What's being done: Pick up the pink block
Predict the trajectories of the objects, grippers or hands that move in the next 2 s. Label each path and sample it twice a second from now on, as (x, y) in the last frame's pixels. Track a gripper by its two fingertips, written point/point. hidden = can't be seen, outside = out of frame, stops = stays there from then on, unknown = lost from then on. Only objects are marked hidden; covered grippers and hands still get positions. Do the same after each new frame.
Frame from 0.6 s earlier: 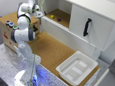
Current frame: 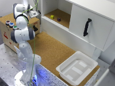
gripper: (30, 17)/(24, 20) (28, 18)/(22, 20) (27, 18)/(22, 20) (26, 19)/(21, 21) (25, 19)/(21, 22)

